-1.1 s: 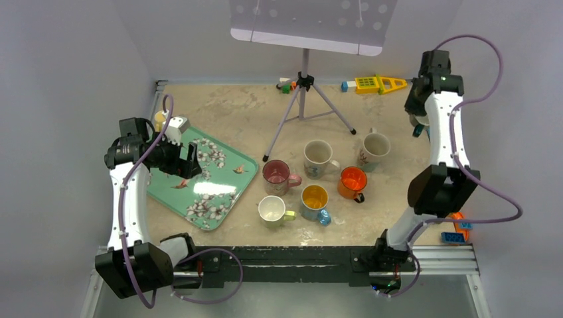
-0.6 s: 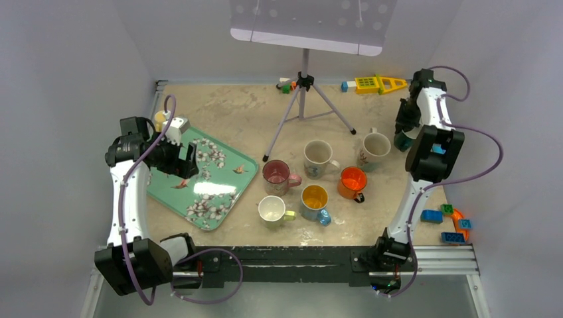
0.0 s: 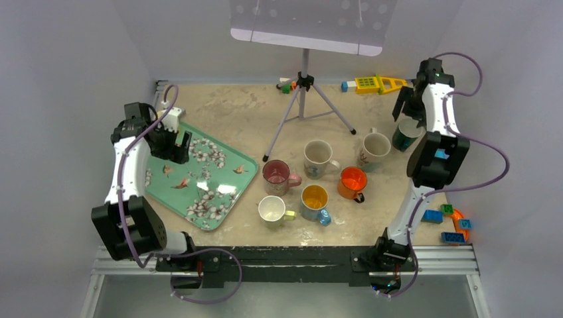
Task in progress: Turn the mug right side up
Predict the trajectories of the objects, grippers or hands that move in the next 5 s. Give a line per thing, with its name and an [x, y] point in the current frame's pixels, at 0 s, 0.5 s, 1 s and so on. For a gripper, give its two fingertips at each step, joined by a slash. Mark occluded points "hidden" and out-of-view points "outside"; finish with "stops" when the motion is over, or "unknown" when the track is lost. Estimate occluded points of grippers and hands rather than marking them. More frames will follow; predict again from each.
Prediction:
yellow mug: [168, 128] [169, 128] [172, 128] [184, 124] [205, 123] [215, 135] [241, 147] [313, 172] [357, 190] [353, 210] [347, 210]
robot's left gripper: [164, 152]/[187, 159] [144, 126]/[167, 131] [155, 134]/[168, 138] [173, 142]/[175, 143] [201, 137]/[202, 137] [211, 156]/[212, 158] [203, 155]/[217, 168] [185, 163]/[207, 172] stops
robot's right gripper: [397, 120]/[417, 126] [376, 106]/[399, 110] [383, 106]/[408, 111] [372, 115]/[398, 117] [260, 154]/[269, 135] [223, 154]/[226, 139] [224, 143]/[224, 142] [309, 165]/[310, 165] [346, 193]/[348, 192] [337, 213]/[339, 213] [332, 207]/[350, 204]

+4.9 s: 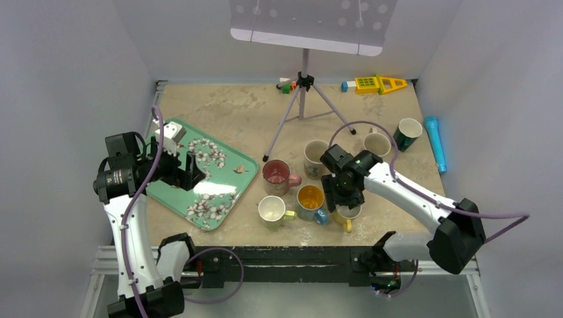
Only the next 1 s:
robot's left gripper: [182, 163]/[205, 174] [177, 157]/[201, 166] [167, 158]/[193, 159]
robot's right gripper: [332, 210]/[349, 207] [341, 135]/[367, 140] [403, 130]/[427, 148]

